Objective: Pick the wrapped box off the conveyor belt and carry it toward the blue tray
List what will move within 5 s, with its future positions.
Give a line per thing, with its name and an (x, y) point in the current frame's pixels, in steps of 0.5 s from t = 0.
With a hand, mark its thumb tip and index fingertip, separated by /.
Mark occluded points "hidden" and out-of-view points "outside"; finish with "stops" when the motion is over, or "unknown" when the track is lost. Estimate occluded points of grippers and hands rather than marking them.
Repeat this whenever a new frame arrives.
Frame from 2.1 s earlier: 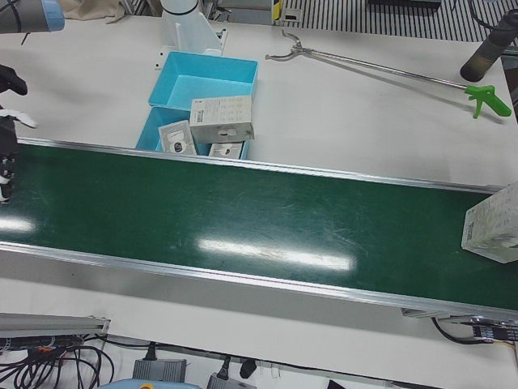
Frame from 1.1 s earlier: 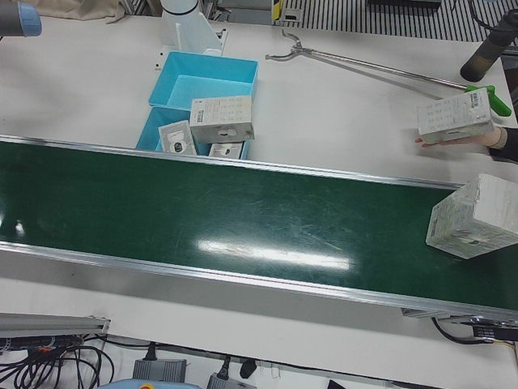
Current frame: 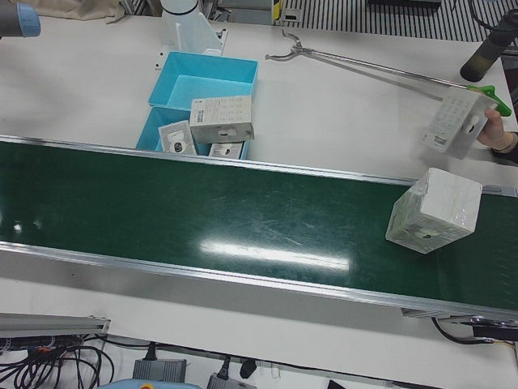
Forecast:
plastic-wrapped white box: (435, 211) (414, 208) (393, 206) (373, 203) (352, 201) (333, 199) (314, 197) (294, 194) (273, 192) (252, 190) (232, 188)
white box with printed label: (458, 122) (467, 128) (477, 136) (487, 145) (497, 154) (482, 143) (464, 131) (451, 122) (465, 141) (459, 146) (459, 147)
human hand: (487, 111)/(464, 122) (469, 134)/(442, 143) (468, 141)/(444, 153) (473, 142)/(452, 160) (477, 143)/(459, 167) (474, 143)/(460, 157) (471, 142)/(461, 146) (469, 143)/(464, 133) (483, 157)/(485, 115) (473, 152)/(470, 116) outside

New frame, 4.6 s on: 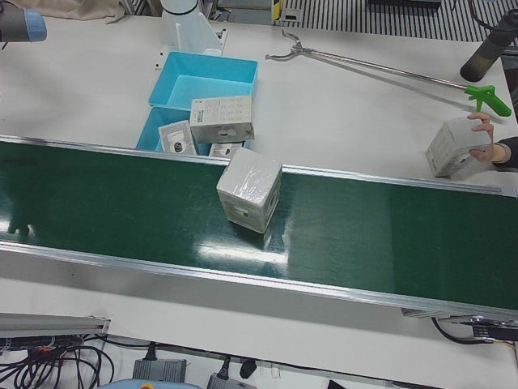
plastic-wrapped white box: (249, 190) (230, 188) (210, 185) (190, 183) (172, 181) (154, 179) (136, 177) (119, 175) (102, 173) (84, 171) (69, 169)

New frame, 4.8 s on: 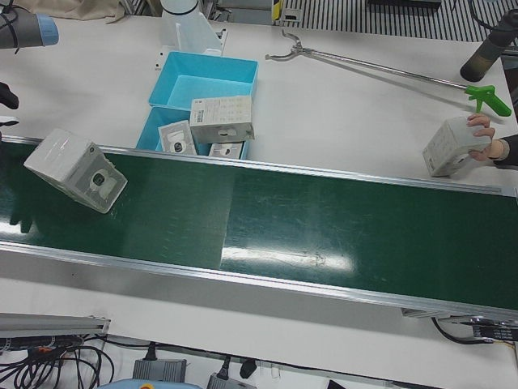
plastic-wrapped white box: (75, 170) (61, 168) (47, 166) (33, 164) (26, 159) (19, 154) (23, 140) (53, 108) (85, 88) (121, 97) (154, 105)
black and white robot hand: (19, 122)/(0, 175) (20, 123)/(1, 176) (22, 125)/(1, 177) (23, 126)/(2, 178) (20, 124)/(7, 181) (16, 123)/(13, 184) (22, 112)/(25, 178) (46, 79)/(50, 151) (73, 57)/(79, 130) (105, 58)/(116, 122) (135, 58)/(150, 115)

